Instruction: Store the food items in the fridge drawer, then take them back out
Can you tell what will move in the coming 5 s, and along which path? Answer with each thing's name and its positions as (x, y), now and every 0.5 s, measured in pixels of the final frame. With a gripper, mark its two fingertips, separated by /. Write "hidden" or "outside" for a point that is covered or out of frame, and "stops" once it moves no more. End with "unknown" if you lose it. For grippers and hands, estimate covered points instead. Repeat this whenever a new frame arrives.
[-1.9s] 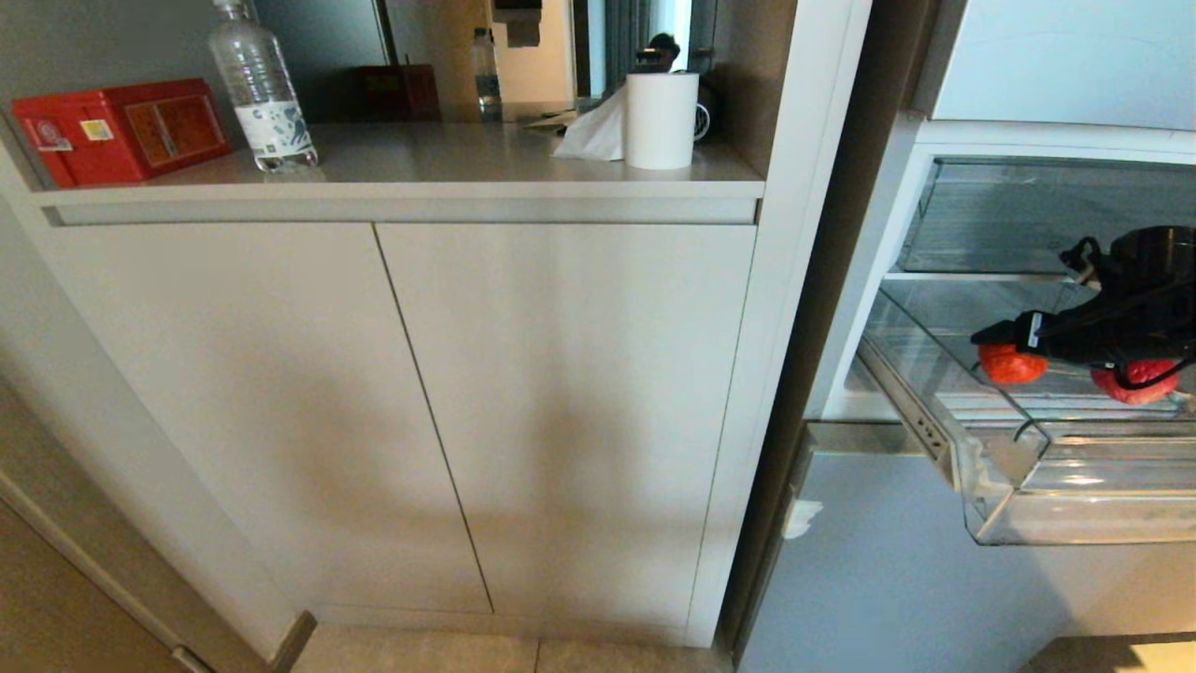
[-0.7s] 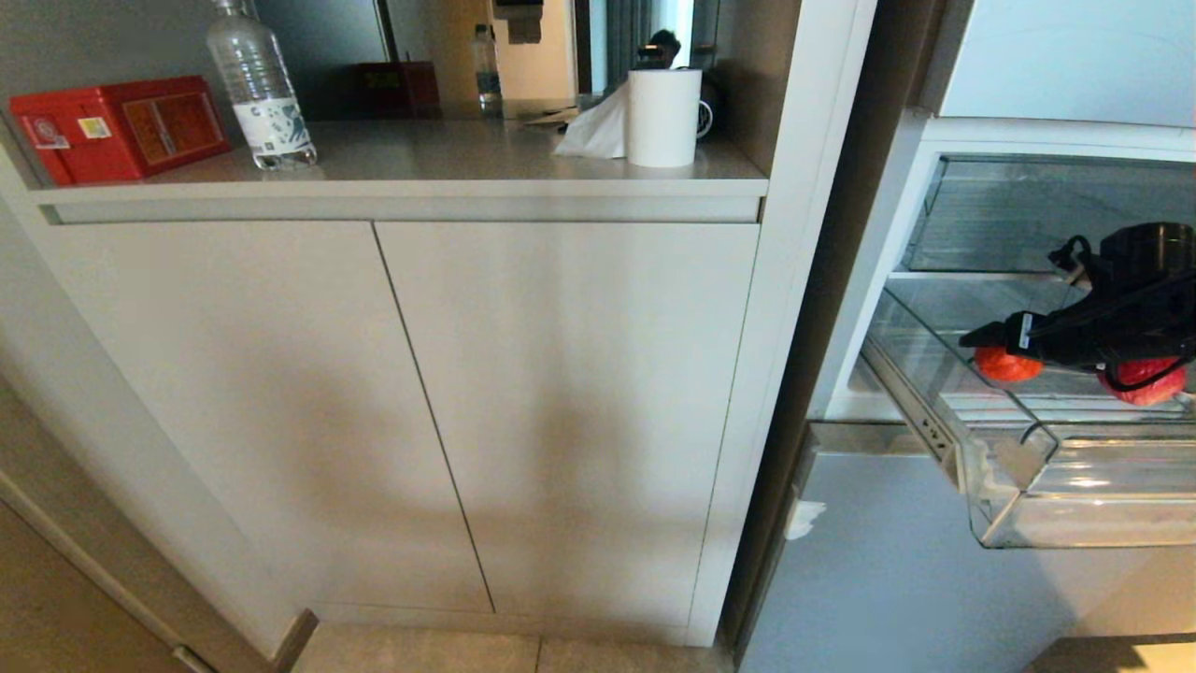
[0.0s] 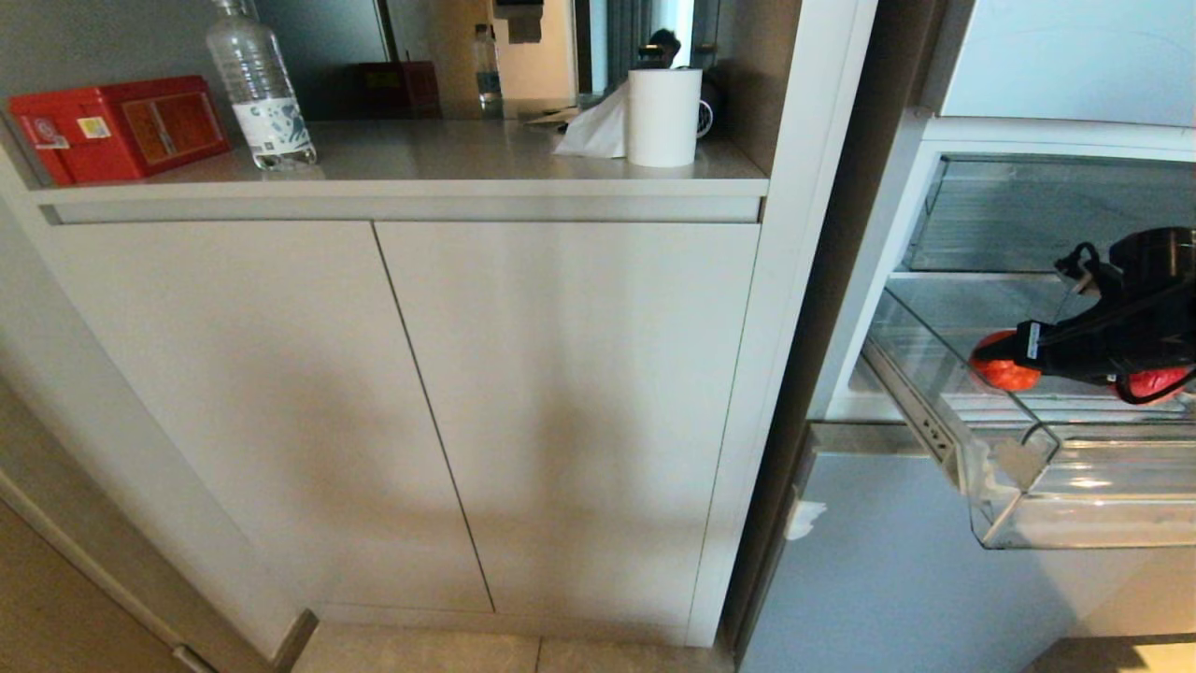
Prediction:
orange persimmon: (1007, 361) (1059, 355) (1155, 297) hidden hidden hidden hidden hidden hidden hidden hidden
red apple: (1138, 374) (1138, 374) (1138, 374) (1138, 374) (1138, 374) (1138, 374) (1098, 362) (949, 323) (806, 302) (710, 288) (710, 288)
robot's right gripper: (974, 350)/(1026, 362) (1026, 346)/(1086, 360) (1129, 286)/outside outside outside outside outside outside outside outside outside

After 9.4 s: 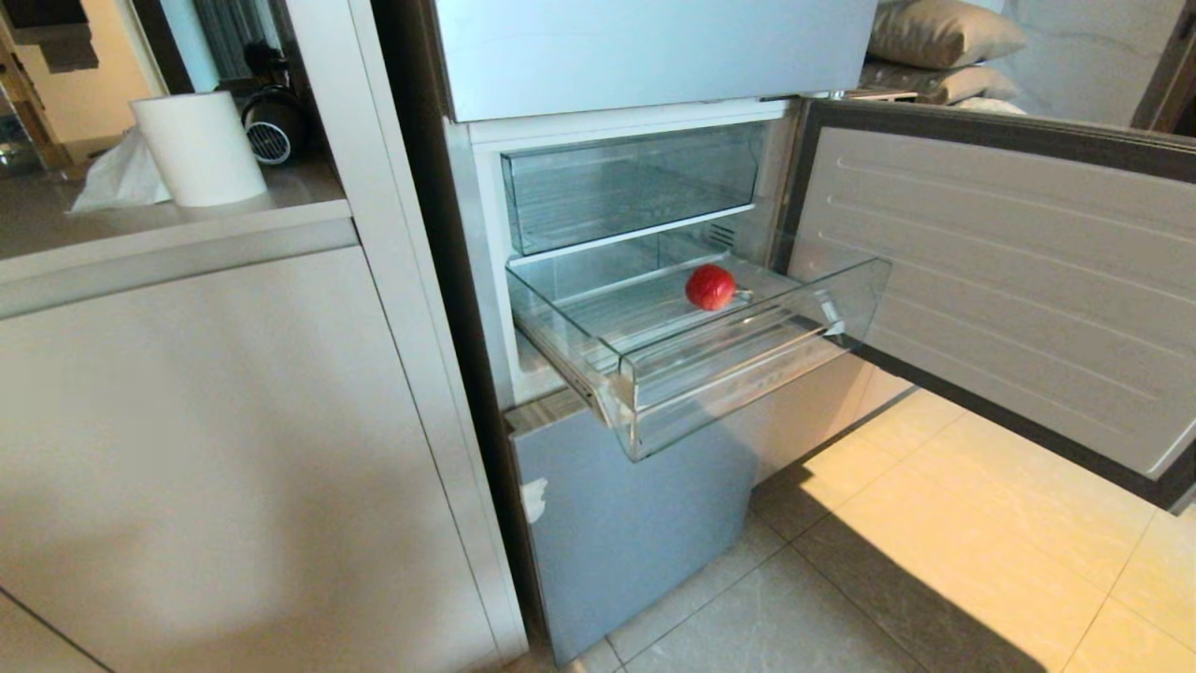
red apple: (710, 288) (710, 288) (710, 288) (710, 288) (716, 300) (722, 316) (723, 322) (723, 322) (721, 336) (718, 355) (716, 366)

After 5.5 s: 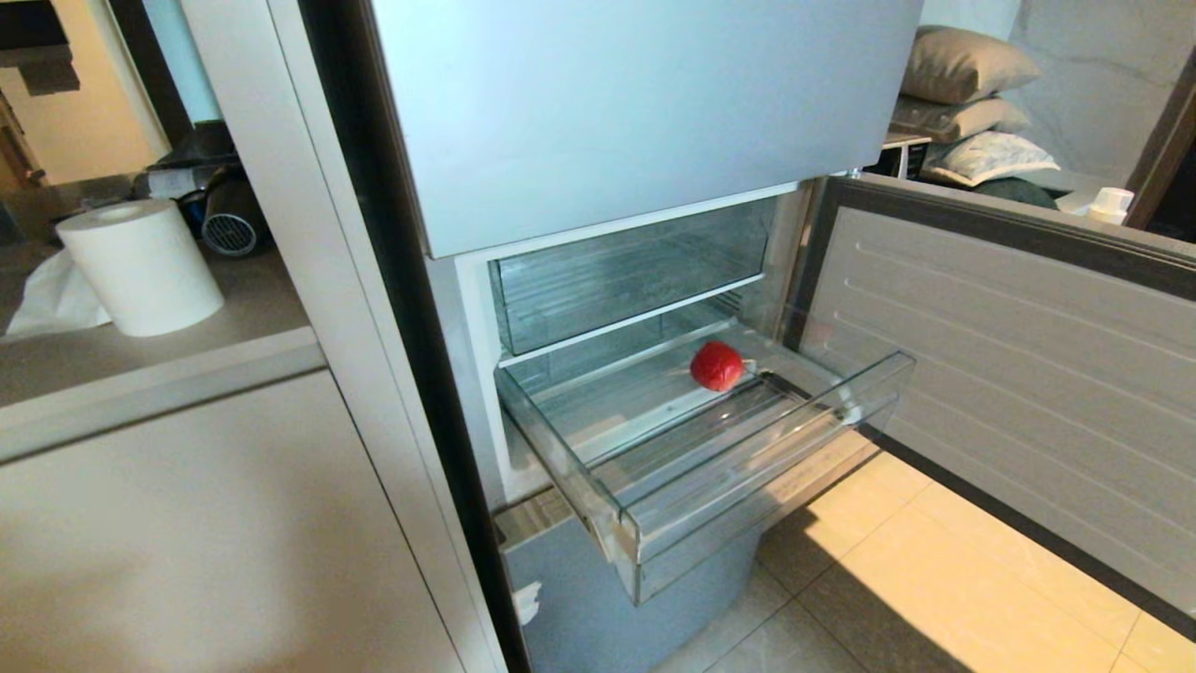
robot's right gripper: outside (1179, 535)/outside (959, 376)/(1024, 377) (831, 353)/(892, 350) (752, 334)/(814, 326) (731, 342)/(792, 331) (787, 325)/(866, 308) (1069, 516)/(1187, 480) outside outside outside

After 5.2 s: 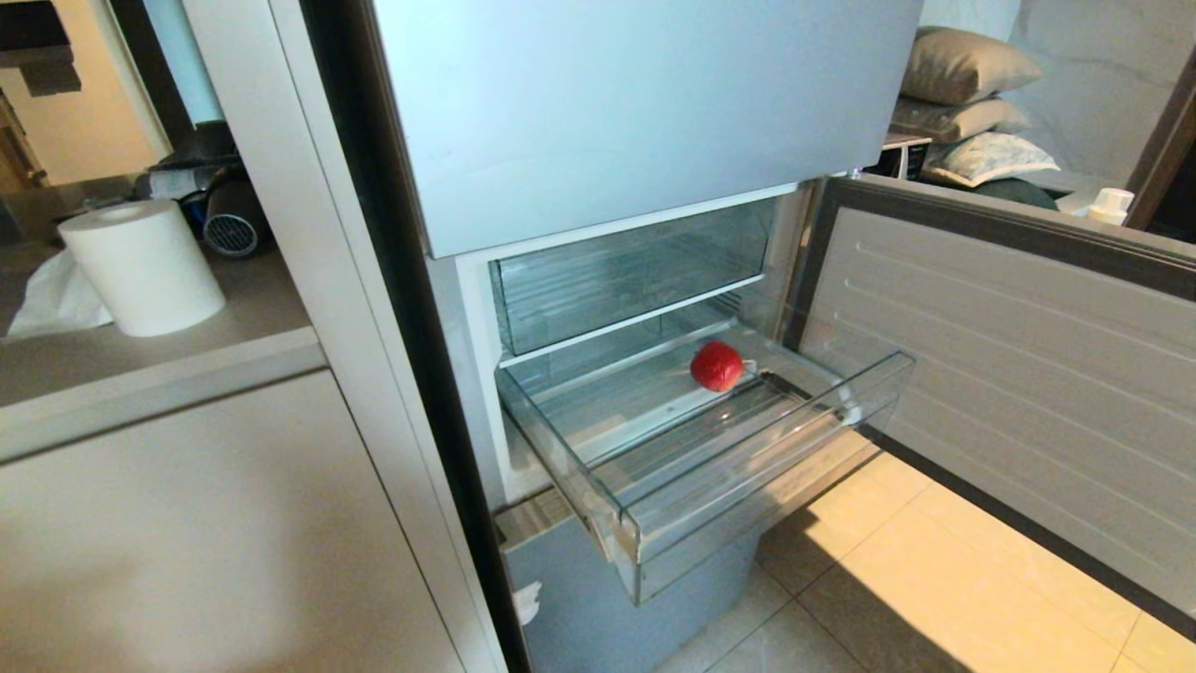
red apple: (716, 366) (821, 384) (947, 415) stops
robot's right gripper: outside outside outside outside (1098, 404)/(1183, 408) (978, 405)/(1072, 415) (956, 417)/(1051, 429) (934, 405)/(1024, 417) (916, 398)/(1000, 410) (906, 393)/(987, 405) (911, 396)/(970, 406)

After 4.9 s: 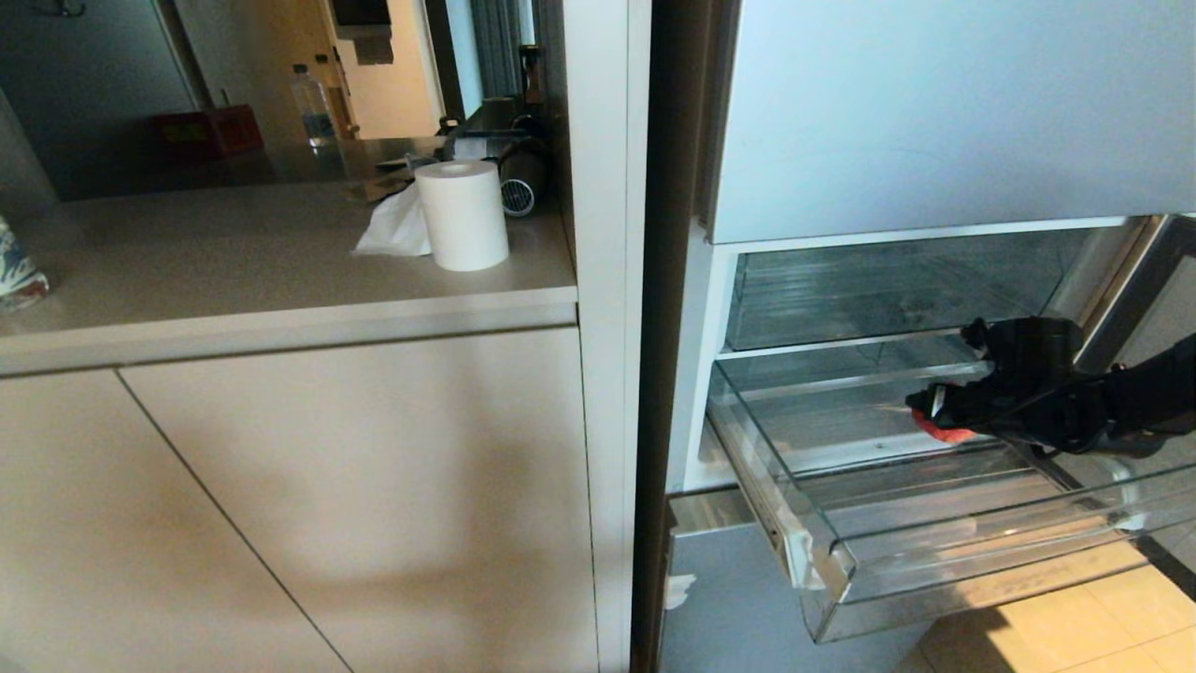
red apple: (947, 415) (962, 420) (995, 411) (1067, 403) hidden hidden hidden hidden hidden hidden hidden
robot's right gripper: (911, 396)/(970, 406) (922, 400)/(981, 410) (957, 390)/(1024, 402) (1016, 375)/(1094, 392) (1194, 422)/outside outside outside outside outside outside outside

